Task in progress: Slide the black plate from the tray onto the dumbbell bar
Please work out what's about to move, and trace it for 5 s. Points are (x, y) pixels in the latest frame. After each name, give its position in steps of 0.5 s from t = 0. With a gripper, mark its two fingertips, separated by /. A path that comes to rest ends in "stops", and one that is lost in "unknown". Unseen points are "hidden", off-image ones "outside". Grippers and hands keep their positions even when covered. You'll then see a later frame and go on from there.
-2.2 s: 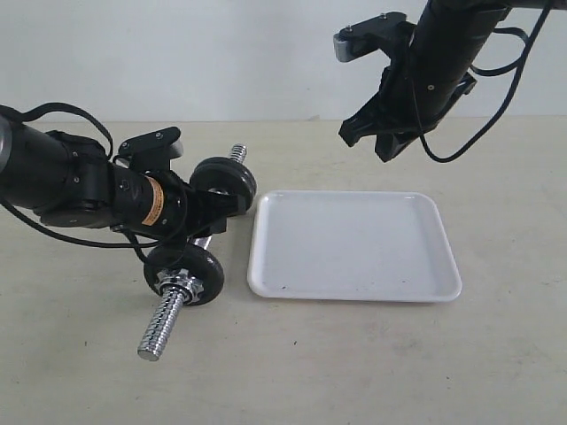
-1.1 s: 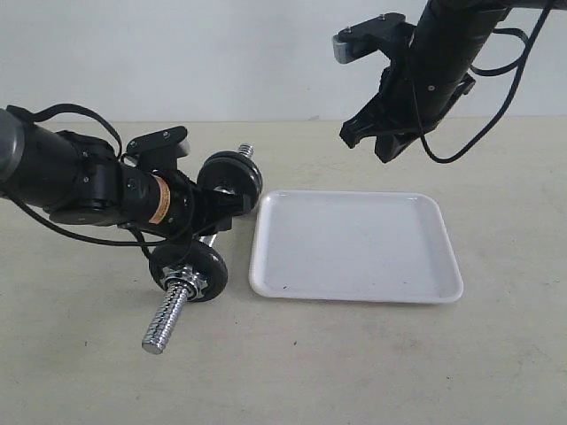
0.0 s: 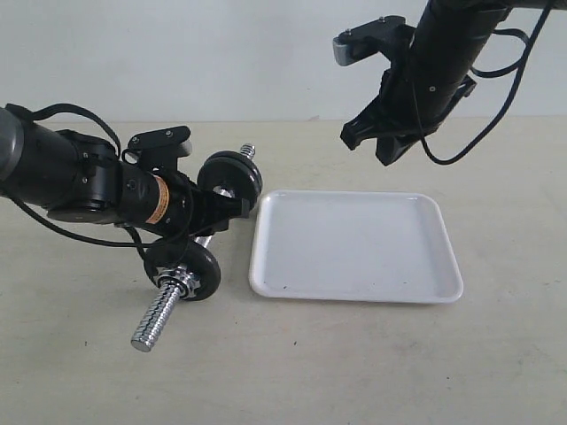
robot's left gripper: (214, 222)/(231, 221) (219, 176)/(241, 174) (197, 155)/(220, 154) (143, 118)/(147, 118) (26, 58)/(31, 58) outside outside outside outside outside outside
robot's right gripper: (383, 160)/(383, 160) (383, 160)/(383, 160) (383, 160)/(383, 160) (389, 127)/(389, 127) outside outside outside outside outside outside outside

